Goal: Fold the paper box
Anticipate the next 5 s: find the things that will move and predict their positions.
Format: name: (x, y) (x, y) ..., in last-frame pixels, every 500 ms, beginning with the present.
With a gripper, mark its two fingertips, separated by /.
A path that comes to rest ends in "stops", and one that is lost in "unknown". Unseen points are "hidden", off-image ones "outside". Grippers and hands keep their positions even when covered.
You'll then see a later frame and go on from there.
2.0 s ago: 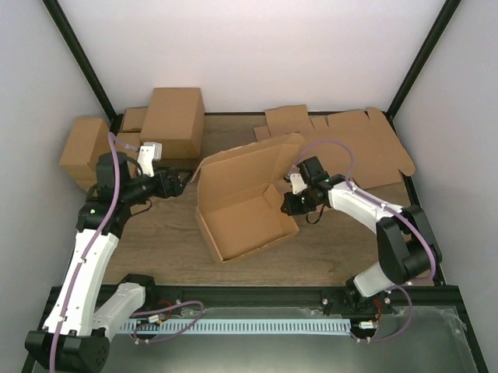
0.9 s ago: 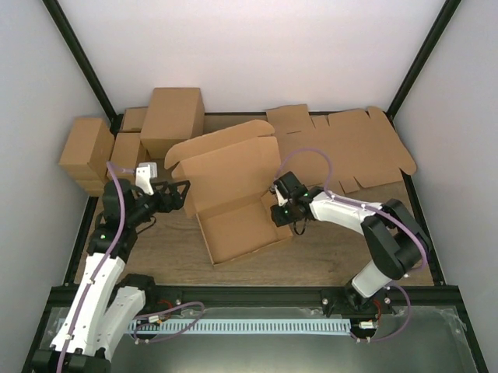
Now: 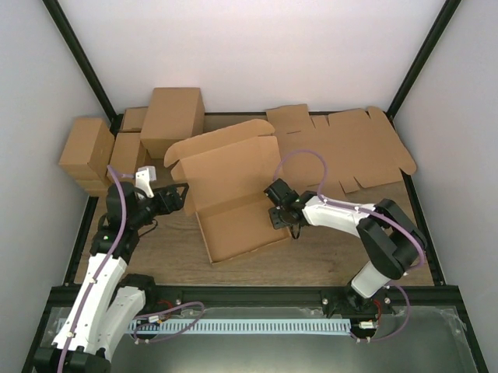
brown cardboard mailer box: (231, 190) (231, 190) (232, 189) (233, 189) (233, 189) (233, 189) (233, 189) (231, 183) (229, 178) (232, 182) (231, 186)
robot's left gripper: (167, 189)/(188, 185) (166, 189)/(187, 185) (162, 188)/(184, 183) (166, 187)/(184, 182) (169, 177)/(186, 172) (169, 166)/(185, 163) (172, 167)/(184, 165) (180, 169)/(180, 169) (181, 153)/(181, 153) (188, 157)/(188, 157) (187, 163)/(188, 163)
robot's right gripper: (275, 218)/(287, 215) (269, 212)/(280, 208) (276, 212)/(280, 210) (263, 202)/(280, 197) (272, 151)/(293, 145) (265, 133)/(285, 126) (264, 141)/(278, 135) (267, 142)/(270, 141) (266, 140)/(266, 140) (271, 151)/(271, 151) (270, 158)/(271, 158)

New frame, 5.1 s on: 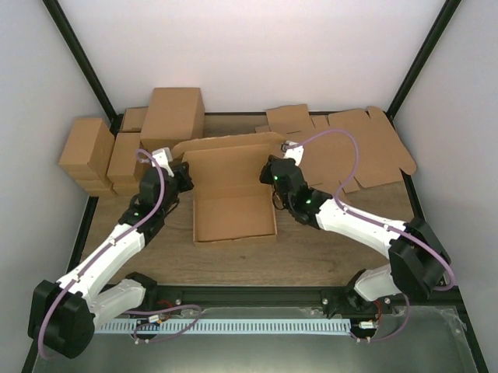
brown cardboard mailer box: (231, 186) (231, 189) (229, 180) (228, 180) (225, 184) (222, 187) (222, 191) (224, 194) (227, 200) stops
robot's left gripper: (187, 164)/(188, 164) (187, 169)/(187, 168) (189, 170)/(189, 170) (174, 171)/(197, 167) (182, 139)/(209, 149) (214, 150)/(223, 158) (213, 156)/(214, 157) (221, 173)/(221, 173) (225, 178)/(226, 178) (230, 189)/(232, 189) (233, 201)/(238, 204)
robot's right gripper: (270, 157)/(270, 157) (269, 161)/(270, 161) (267, 164)/(267, 164) (266, 165)/(267, 165) (260, 167)/(260, 167) (259, 168)/(259, 168) (255, 178)/(266, 176) (259, 190)/(279, 185) (254, 224)/(269, 219) (239, 215)/(249, 211) (237, 209)/(248, 204)

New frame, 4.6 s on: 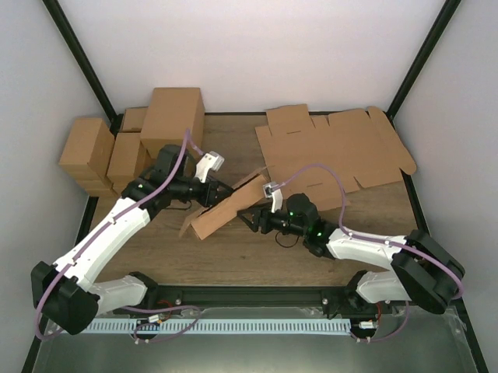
brown cardboard mailer box: (227, 205) (227, 204) (226, 204) (225, 204) (224, 203) (223, 203) (217, 200) (211, 197) (210, 195) (214, 197) (217, 202)
robot's left gripper: (231, 190)/(232, 191) (232, 201)/(238, 204) (206, 158)/(223, 164) (223, 184)/(223, 184) (224, 186)/(227, 187) (218, 180)/(226, 181) (204, 182)/(214, 180) (198, 185)/(206, 180) (199, 187)/(207, 183) (201, 192)/(209, 188) (211, 198)/(219, 194)
robot's right gripper: (238, 213)/(248, 209) (237, 209)/(248, 204) (240, 206)/(253, 202) (240, 207)/(250, 203) (236, 205)/(246, 201) (227, 192)/(240, 186) (213, 182)/(226, 177) (205, 177)/(218, 170) (257, 148)/(271, 145) (263, 172)/(266, 172) (262, 176)/(263, 176)

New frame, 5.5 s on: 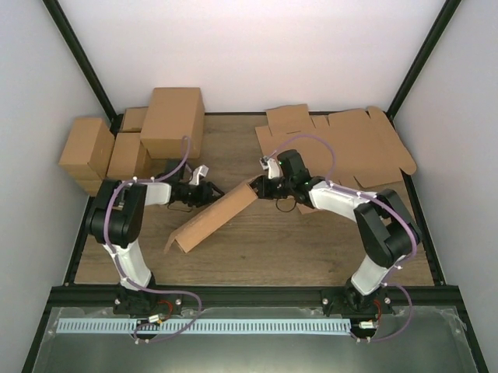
brown cardboard mailer box: (215, 216) (212, 212) (218, 211) (218, 212) (218, 212) (219, 213) (220, 214) (220, 213) (221, 213) (226, 214) (234, 214)
robot's left gripper: (217, 198)/(224, 194) (238, 199)/(245, 197) (227, 156)/(238, 154) (202, 147)/(224, 153) (218, 190)/(242, 207) (215, 201)/(235, 218) (224, 196)/(240, 212) (226, 193)/(245, 215) (226, 195)/(241, 212) (236, 198)/(247, 214) (248, 193)/(257, 217)
robot's right gripper: (246, 190)/(248, 190) (252, 177)/(254, 178) (259, 177)/(263, 178) (262, 175)/(276, 171) (266, 171)/(280, 164) (270, 172)/(284, 164) (273, 171)/(287, 164) (276, 173)/(290, 166) (275, 173)/(290, 166) (276, 178)/(290, 172) (278, 193)/(293, 185)

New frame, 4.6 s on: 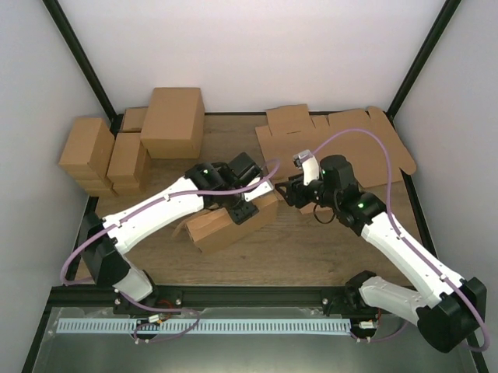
brown cardboard mailer box: (230, 215) (235, 214) (237, 213) (239, 213) (240, 213) (240, 212) stops
robot's left gripper: (241, 198)/(251, 214) (247, 191)/(258, 220) (234, 171)/(255, 197) (187, 191)/(215, 199) (181, 216)/(201, 220) (184, 222)/(193, 223) (191, 219)/(191, 219) (188, 209)/(188, 209) (192, 202)/(192, 202) (191, 211)/(192, 211) (193, 217)/(193, 217)
robot's right gripper: (276, 185)/(289, 178) (278, 193)/(295, 184) (280, 194)/(298, 180) (278, 183)/(289, 168) (279, 183)/(286, 172) (280, 179)/(281, 178) stops

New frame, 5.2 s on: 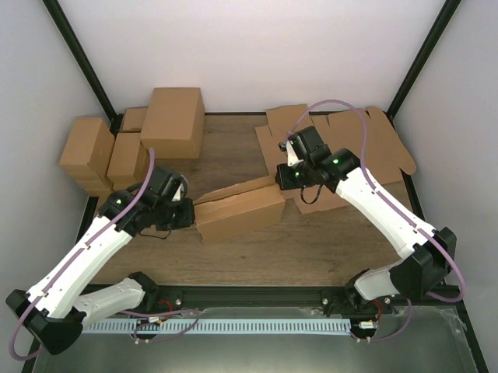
robot's left gripper: (193, 217)/(193, 217) (193, 218)/(193, 218) (193, 217)/(194, 217) (194, 217)/(194, 217) (194, 217)/(194, 217) (194, 217)/(194, 217) (194, 217)/(194, 217) (194, 217)/(194, 217) (195, 219)/(195, 219) (193, 220)/(197, 219) (187, 200)/(203, 197)
robot's right gripper: (276, 180)/(279, 180) (278, 182)/(280, 182) (281, 182)/(281, 182) (282, 186)/(282, 186) (281, 187)/(283, 186) (281, 199)/(289, 197) (281, 192)/(285, 191) (284, 194)/(285, 194) stops

